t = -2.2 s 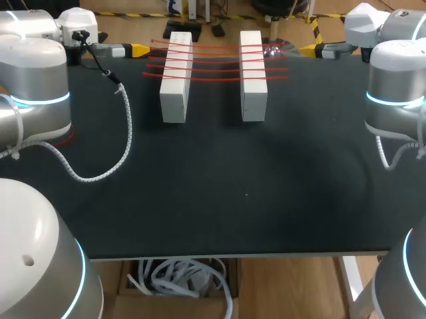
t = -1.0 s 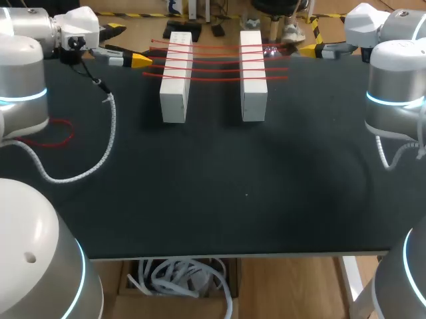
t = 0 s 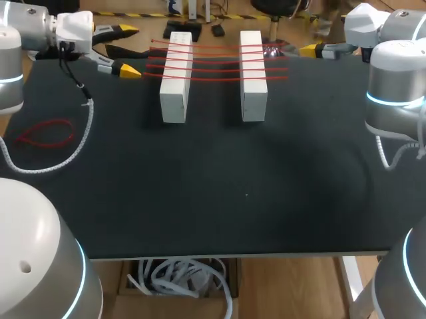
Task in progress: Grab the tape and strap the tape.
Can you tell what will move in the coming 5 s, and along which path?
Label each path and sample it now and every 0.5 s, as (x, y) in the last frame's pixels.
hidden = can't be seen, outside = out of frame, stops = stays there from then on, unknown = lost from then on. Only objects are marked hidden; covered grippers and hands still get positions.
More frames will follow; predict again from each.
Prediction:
red zip tie: (216, 79) (216, 79) (216, 79) (216, 79) (216, 79) (216, 79) (216, 79) (217, 74) (218, 67) (222, 56) (222, 54)
robot's left gripper: (139, 51) (141, 60) (141, 65) (140, 68) (141, 70) (141, 72) (142, 72) (144, 66) (145, 57) (146, 46) (144, 44)

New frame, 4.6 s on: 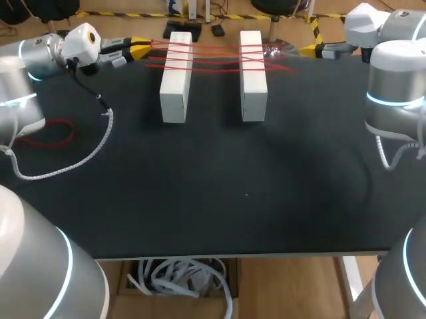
red zip tie: (224, 53) (221, 55) (223, 52) (229, 42) (235, 41) (239, 34) (244, 25) stops
robot's left gripper: (146, 45) (144, 44) (144, 40) (146, 32) (148, 30) (152, 29) stops
robot's right gripper: (322, 36) (322, 36) (322, 36) (322, 36) (322, 36) (322, 36) (322, 36) (322, 36) (323, 35) (338, 57) (327, 83)

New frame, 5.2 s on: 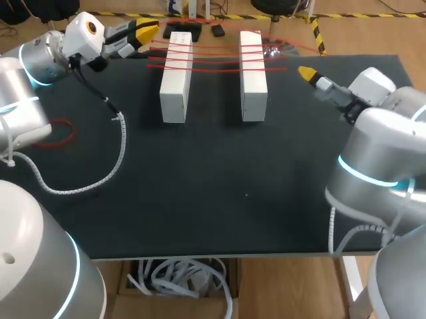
robot's right gripper: (320, 87) (311, 94) (307, 90) (297, 88) (284, 85) (290, 67) (294, 57) (301, 47) stops

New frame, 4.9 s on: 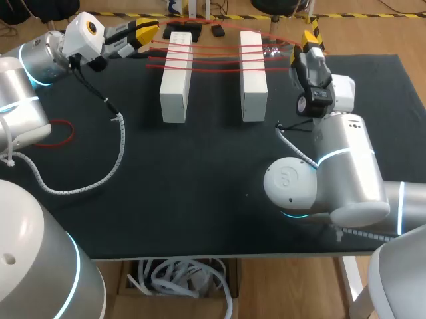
red zip tie: (243, 28) (242, 28) (243, 28) (244, 27) (246, 25) (250, 17) (250, 16) (250, 16) (252, 15) (252, 15) (243, 44)
robot's left gripper: (153, 25) (153, 25) (153, 25) (153, 25) (155, 26) (164, 21) (164, 18) (167, 12) (177, 12) (177, 6) (169, 3)

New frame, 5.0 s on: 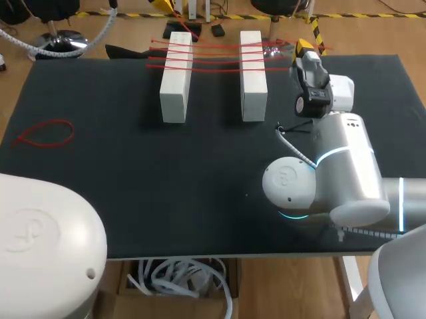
red zip tie: (243, 44) (245, 51) (246, 54) (246, 55) (247, 55) (253, 52) (256, 49) (252, 48) (249, 46) (247, 43) (245, 42)
robot's left gripper: (169, 3) (184, 4) (191, 4) stops
robot's right gripper: (301, 47) (301, 47) (301, 47) (301, 47) (300, 48) (305, 35) (303, 28) (307, 22) (301, 16) (300, 9) (298, 9)

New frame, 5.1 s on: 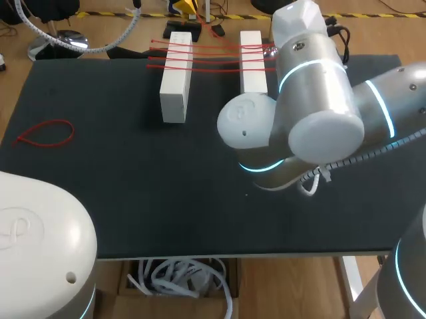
red zip tie: (245, 42) (245, 42) (242, 41) (238, 40) (236, 39) (237, 36) (233, 32) (233, 26) stops
robot's right gripper: (298, 9) (298, 9) (289, 12) (271, 14) (266, 6) (269, 2) (262, 0) outside (238, 4) (238, 7) (233, 8)

